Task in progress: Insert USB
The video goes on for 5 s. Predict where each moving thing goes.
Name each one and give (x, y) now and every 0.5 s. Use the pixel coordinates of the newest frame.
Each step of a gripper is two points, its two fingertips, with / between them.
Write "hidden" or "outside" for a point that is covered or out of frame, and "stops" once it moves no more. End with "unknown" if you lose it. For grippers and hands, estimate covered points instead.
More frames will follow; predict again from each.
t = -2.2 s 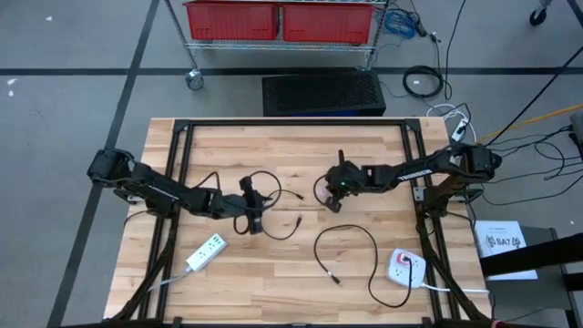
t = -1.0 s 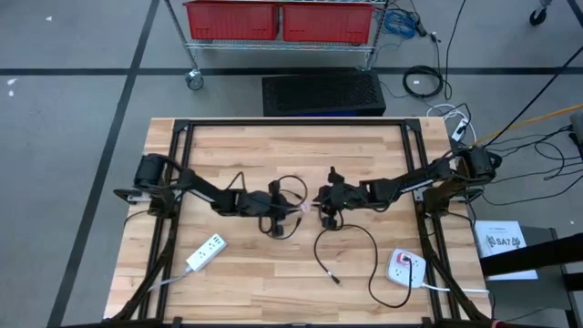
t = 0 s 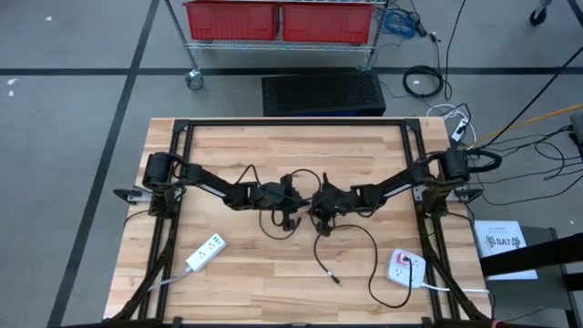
long white power strip: (206, 252) (206, 252) (206, 252) (206, 252) (206, 252) (206, 252) (208, 253) (216, 252) (227, 251) stops
robot's left gripper: (309, 202)/(310, 203) (305, 201)/(305, 201) (255, 227)/(255, 227) (221, 243)/(221, 243) (203, 251)/(203, 251) (204, 250)/(204, 251) (200, 250)/(200, 251) (219, 249)/(219, 250) (242, 236)/(242, 236) stops
robot's right gripper: (307, 212)/(307, 212) (318, 213)/(319, 208) (309, 215)/(308, 203) (303, 214)/(299, 204) (306, 212)/(301, 198) (311, 213)/(305, 198) (310, 211)/(306, 202) (309, 208)/(308, 205) (314, 206)/(313, 200) (302, 205)/(308, 193) (306, 202)/(310, 189)

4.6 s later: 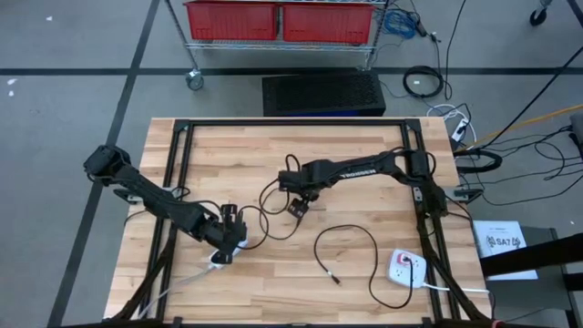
long white power strip: (229, 251) (227, 251) (227, 251) (227, 251) (227, 251) (227, 251) (227, 251) (226, 251) (225, 251) (226, 246) (219, 242)
robot's left gripper: (242, 235)/(242, 236) (244, 235)/(244, 236) (244, 236)/(244, 236) (244, 236)/(244, 236) (245, 236)/(245, 236) (244, 236)/(244, 236) (244, 236)/(244, 236) (244, 236)/(244, 236) (216, 251)/(216, 252) (209, 271)/(209, 271) (239, 248)/(239, 248)
robot's right gripper: (301, 206)/(309, 194) (308, 205)/(311, 190) (311, 203)/(320, 192) (315, 206)/(322, 196) (319, 209)/(319, 199) (332, 211)/(333, 198) (329, 214)/(330, 197) (329, 212)/(329, 202) (318, 218)/(318, 209) (299, 224)/(299, 214) (281, 222)/(282, 212)

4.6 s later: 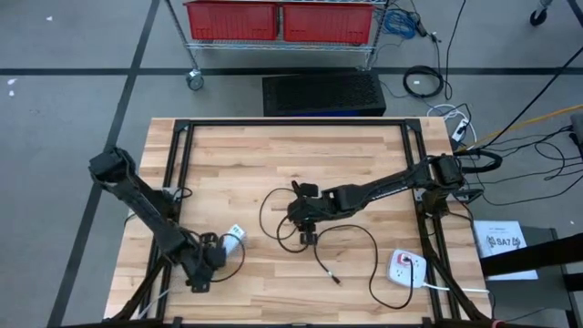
long white power strip: (226, 245) (217, 241) (208, 237) (216, 240) (224, 248) (225, 255) (216, 248) (203, 236) (204, 235) (212, 231) (239, 225)
robot's left gripper: (216, 269)/(216, 269) (240, 248)/(240, 248) (188, 244)/(188, 244) (195, 253)/(195, 253) (225, 240)/(225, 240) (217, 259)/(217, 259) (216, 270)/(216, 270) (231, 244)/(231, 244) (187, 251)/(187, 251) (200, 244)/(200, 244) (226, 236)/(226, 236)
robot's right gripper: (295, 223)/(295, 213) (280, 222)/(281, 212) (280, 222)/(281, 212) (281, 221)/(282, 211) (273, 218)/(275, 209) stops

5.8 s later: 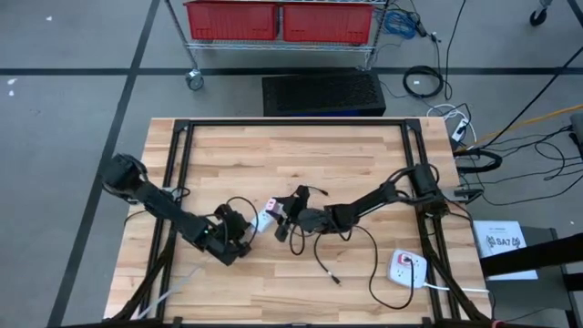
pink USB charger: (273, 206) (275, 204) (275, 203) (276, 213) (277, 225) (275, 236) (270, 248) (273, 249) stops
long white power strip: (256, 226) (259, 227) (259, 227) (258, 235) (259, 239) (261, 237) stops
robot's left gripper: (251, 223)/(251, 223) (254, 225)/(254, 225) (255, 225)/(255, 225) (256, 223)/(257, 223) (259, 227)/(259, 227) (264, 242)/(264, 242) (271, 260)/(271, 265) (270, 246)/(271, 261) (277, 243)/(276, 259) stops
robot's right gripper: (267, 209)/(272, 200) (269, 206)/(274, 199) (269, 207)/(275, 200) (270, 213)/(275, 205) (270, 227)/(273, 218) (266, 240)/(269, 229) (267, 255)/(268, 243) stops

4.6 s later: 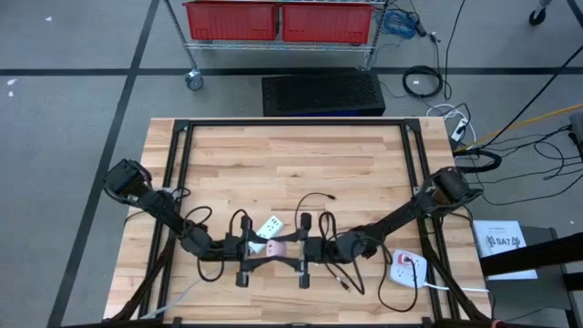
pink USB charger: (276, 249) (277, 249) (278, 249) (279, 248) (280, 242) (280, 243) (280, 244) (282, 240) (287, 237) stops
robot's left gripper: (277, 242)/(276, 257) (277, 243)/(277, 255) (278, 247)/(278, 253) (278, 252)/(276, 259) (281, 237)/(279, 257) (282, 230)/(281, 250) (285, 233)/(283, 249) (285, 231)/(285, 246) (290, 230)/(290, 245) (291, 236)/(291, 250) (291, 235)/(291, 249)
robot's right gripper: (270, 254)/(271, 242) (271, 255)/(272, 243) (272, 255)/(273, 243) (271, 255)/(272, 242) (272, 246)/(274, 233) (273, 249)/(274, 235) (272, 249)/(273, 236) (271, 245)/(274, 227) (276, 237)/(281, 218) (293, 239)/(295, 219) (294, 250)/(294, 230)

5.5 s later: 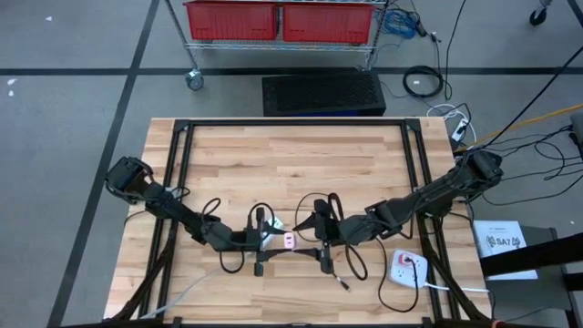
robot's right gripper: (294, 250)/(293, 230) (294, 250)/(293, 230) (294, 250)/(293, 230) (294, 249)/(293, 230) (294, 249)/(293, 230) (295, 249)/(294, 230) (298, 249)/(297, 230) (298, 245)/(297, 225) (298, 245)/(297, 226) (302, 234)/(303, 216) (293, 241)/(292, 222)

